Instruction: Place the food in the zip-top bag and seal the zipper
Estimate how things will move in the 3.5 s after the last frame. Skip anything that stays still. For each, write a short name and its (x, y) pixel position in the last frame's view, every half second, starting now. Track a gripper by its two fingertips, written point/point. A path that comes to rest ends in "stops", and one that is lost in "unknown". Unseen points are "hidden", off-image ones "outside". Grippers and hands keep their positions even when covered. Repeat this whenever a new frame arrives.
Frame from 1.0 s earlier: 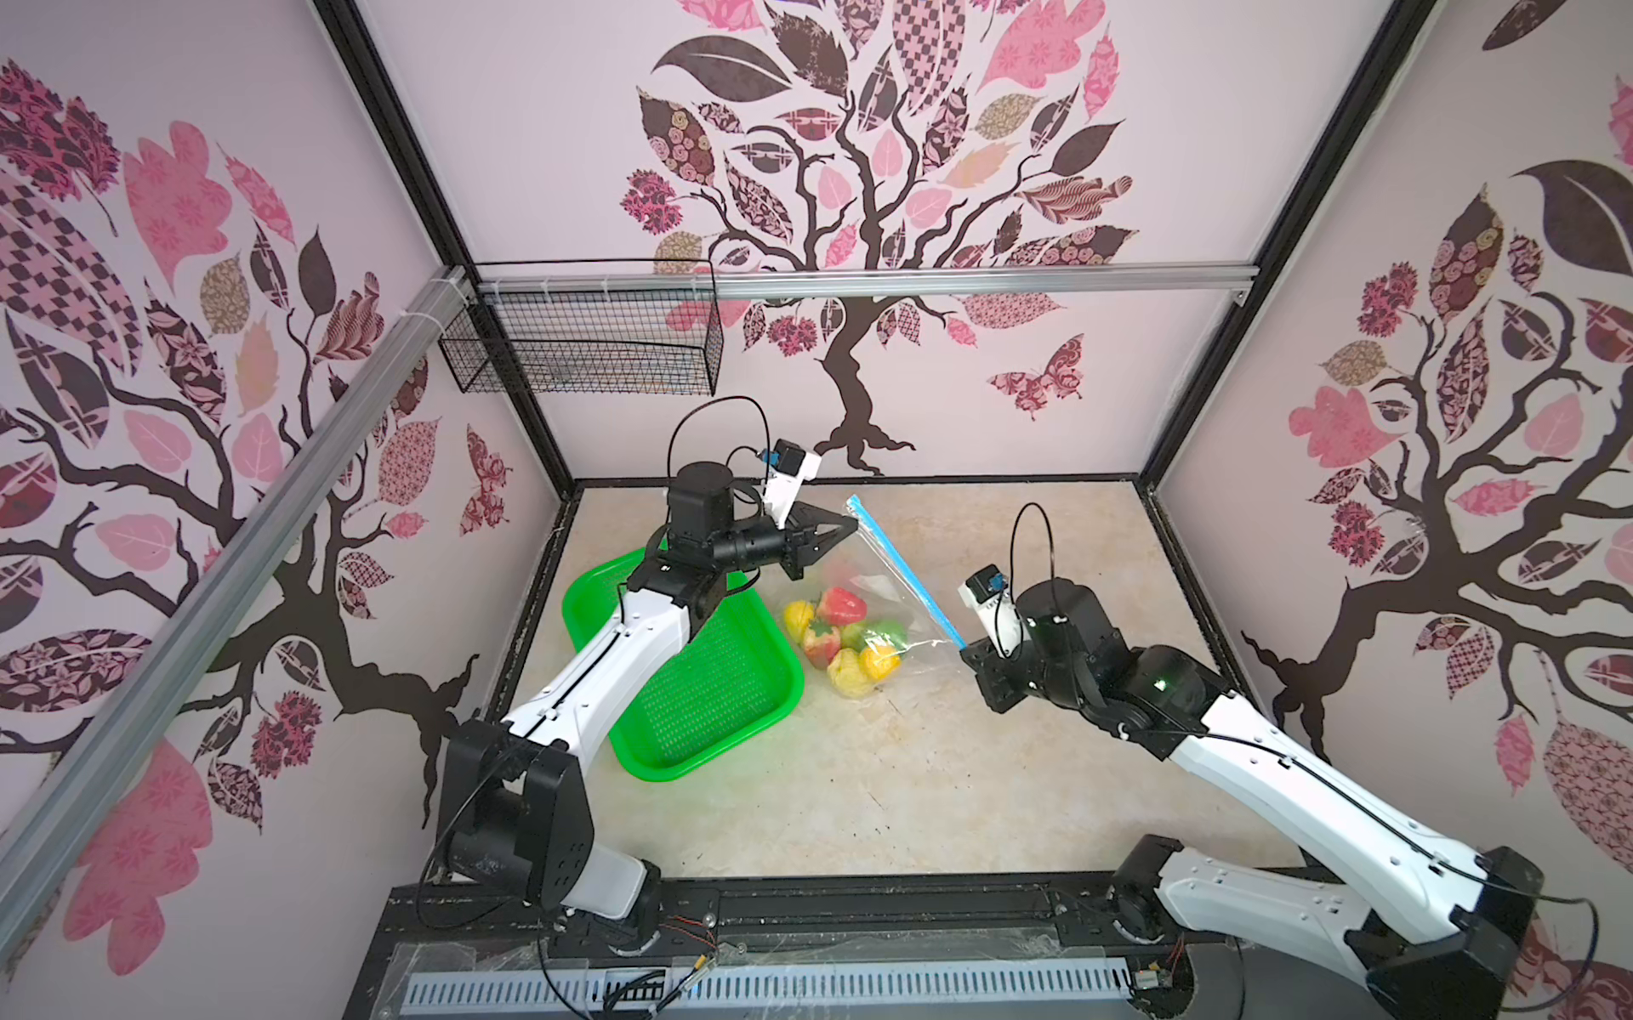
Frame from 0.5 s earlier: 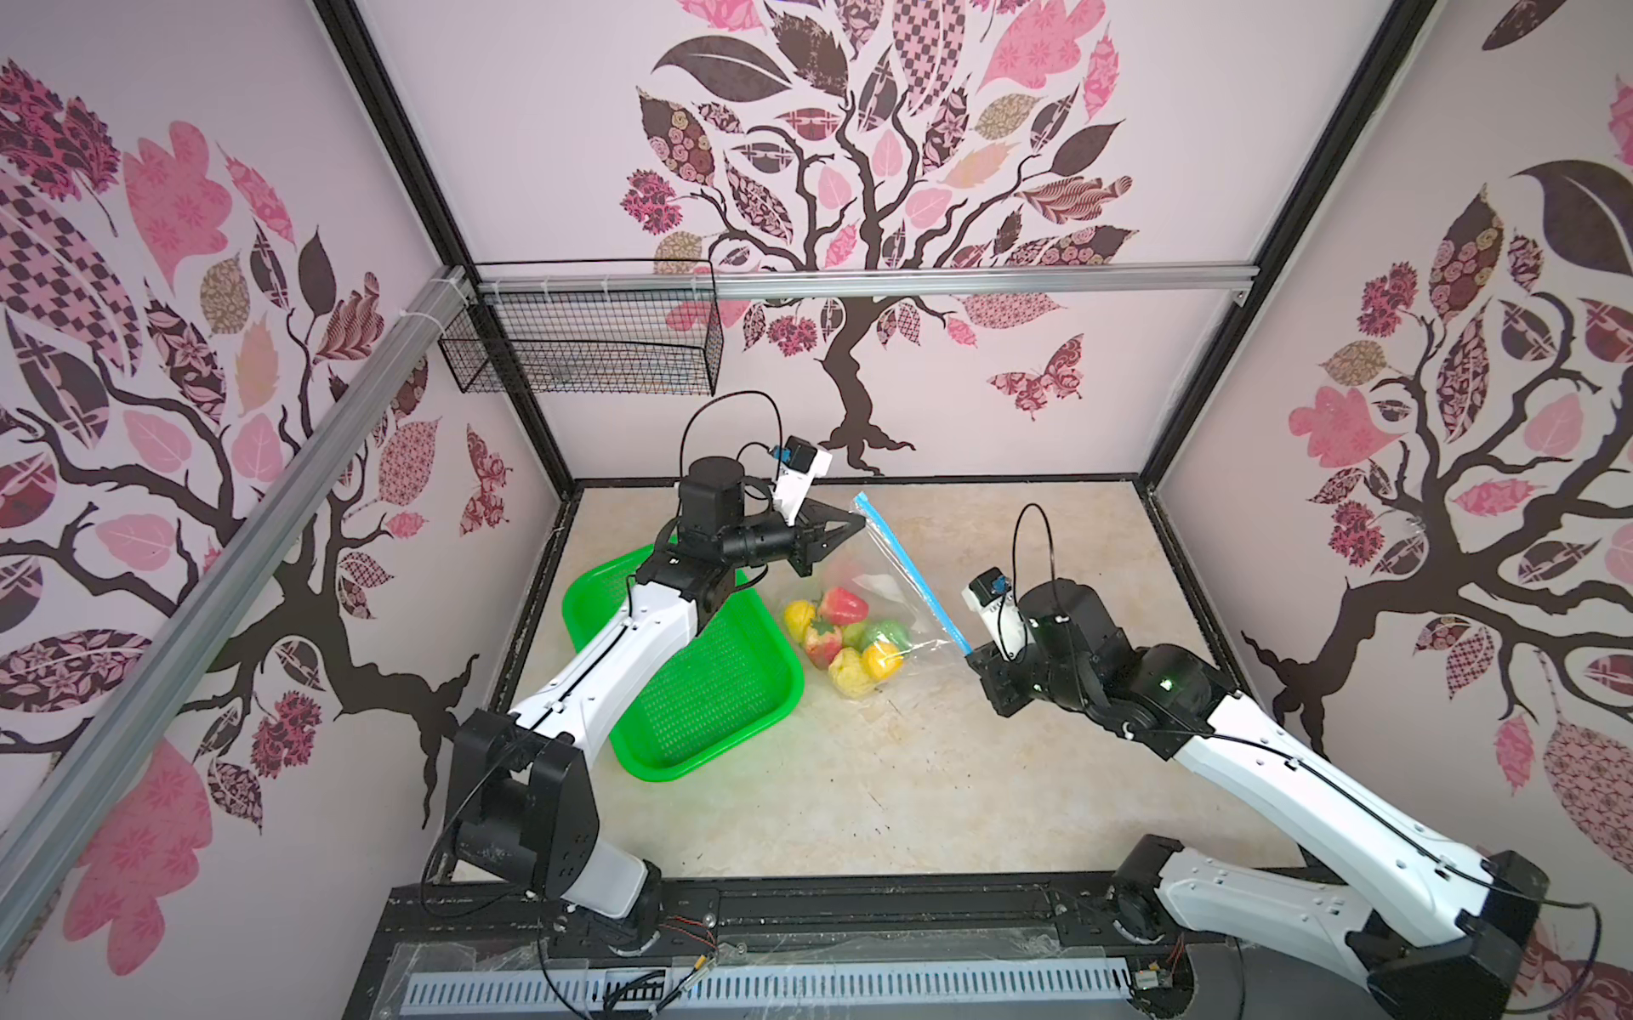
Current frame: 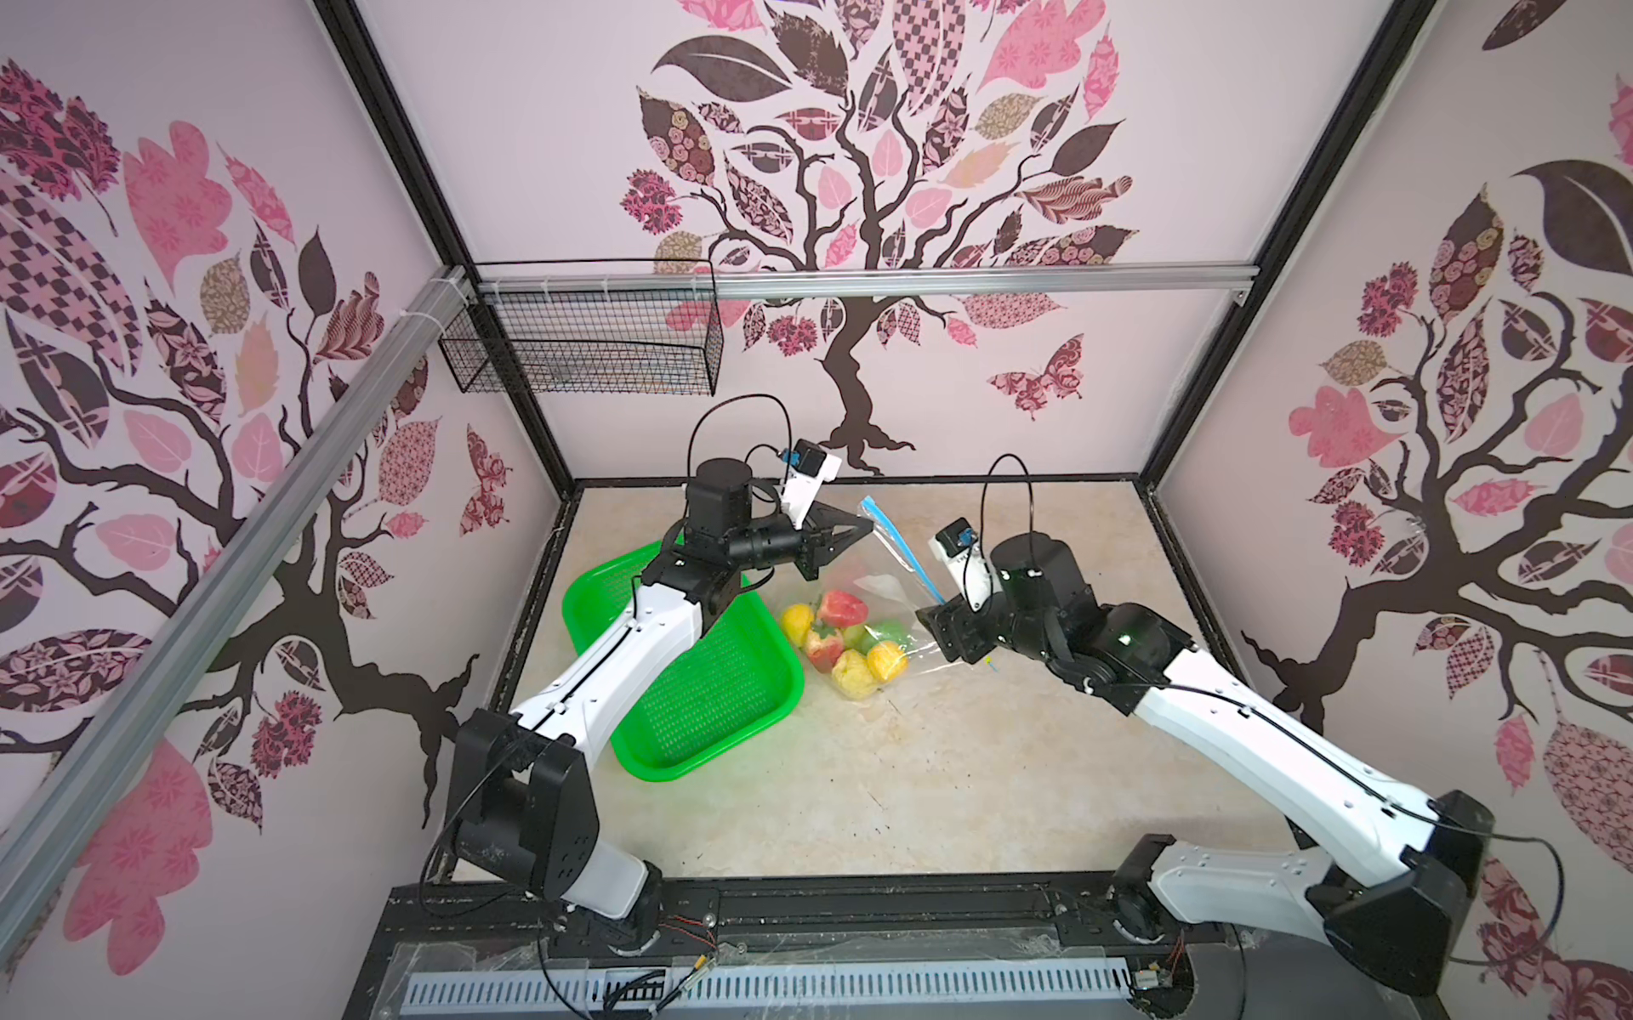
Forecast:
clear zip-top bag of toy food with blue zipper: (873, 612) (901, 602) (930, 593) (953, 588) stops
robot's left gripper: (871, 524)/(871, 525) (860, 511)/(880, 530) (767, 471)/(826, 482) (685, 535)/(749, 524) (609, 597)/(672, 580) (630, 613)/(691, 605) stops
robot's right gripper: (919, 614)/(960, 585) (914, 596)/(915, 595) (963, 565)/(964, 564) (1014, 583)/(1039, 586) (1048, 587)/(1109, 599) (1040, 602)/(1100, 609) (1049, 609)/(1110, 618) (1050, 607)/(1111, 617)

